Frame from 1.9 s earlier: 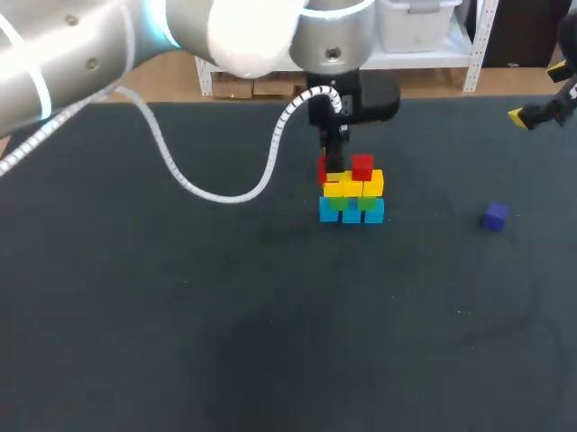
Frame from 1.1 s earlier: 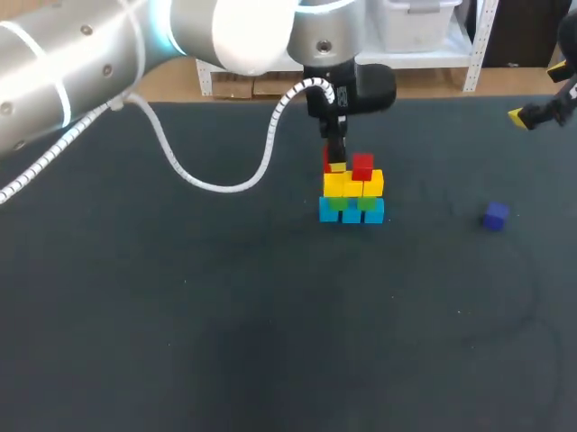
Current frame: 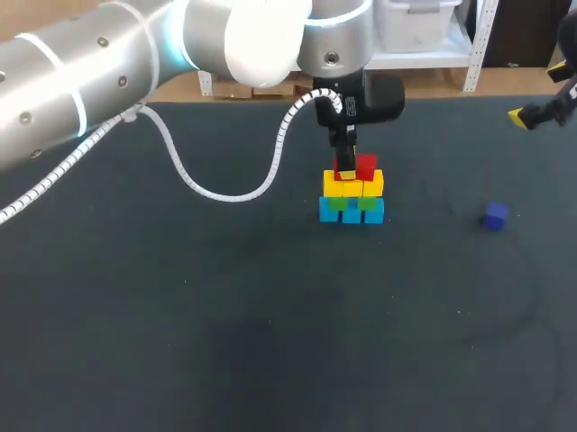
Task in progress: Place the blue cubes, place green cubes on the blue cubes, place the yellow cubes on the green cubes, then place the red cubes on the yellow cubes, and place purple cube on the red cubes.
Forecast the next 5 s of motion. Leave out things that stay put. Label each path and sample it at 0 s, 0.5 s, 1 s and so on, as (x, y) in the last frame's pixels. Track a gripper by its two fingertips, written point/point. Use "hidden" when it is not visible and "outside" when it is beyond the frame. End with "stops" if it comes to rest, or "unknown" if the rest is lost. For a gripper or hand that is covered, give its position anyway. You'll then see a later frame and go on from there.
robot's left gripper: (349, 162)/(349, 175) (348, 162)/(348, 175) (347, 158)/(347, 180) (337, 138)/(342, 175) (282, 144)/(302, 181) (233, 160)/(267, 197) (161, 165)/(208, 193) (130, 148)/(179, 173) (116, 121)/(166, 144) (118, 109)/(167, 132) (118, 105)/(166, 128)

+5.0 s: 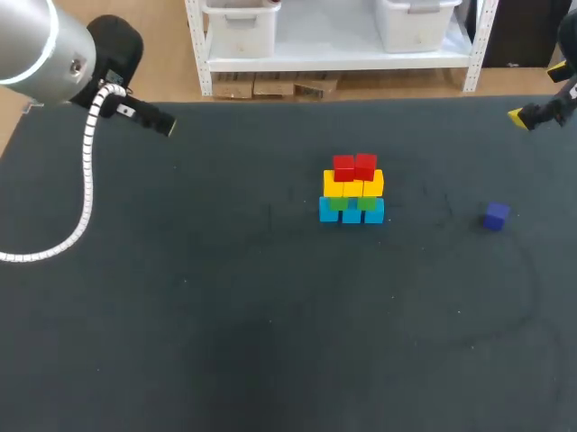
purple cube: (496, 217) (496, 217) (496, 217) (496, 217) (496, 217) (496, 217) (498, 209) (498, 173) (475, 143) (434, 136) (397, 143)
robot's right gripper: (517, 117)/(552, 79) (518, 128)/(552, 90) (504, 169)/(537, 132) (497, 212)/(523, 178) (485, 226)/(504, 193) (488, 225)/(503, 199) (493, 217)/(499, 207) (494, 180)/(497, 167) (474, 150)/(472, 134) (432, 146)/(429, 131) (390, 159)/(387, 146)

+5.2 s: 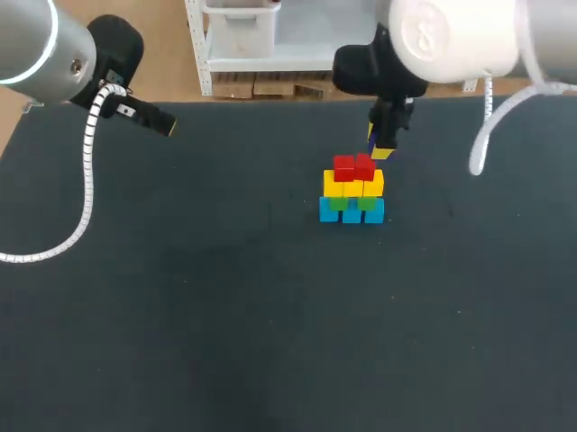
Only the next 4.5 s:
purple cube: (382, 147) (365, 147) (361, 150) stops
robot's right gripper: (378, 156)/(375, 143) (362, 157)/(360, 145) (357, 160)/(355, 149) (351, 159)/(349, 148) (352, 158)/(350, 148) (354, 162)/(351, 149) (353, 166)/(348, 136) (381, 138)/(377, 106) (428, 130)/(429, 97) (467, 139)/(474, 104)

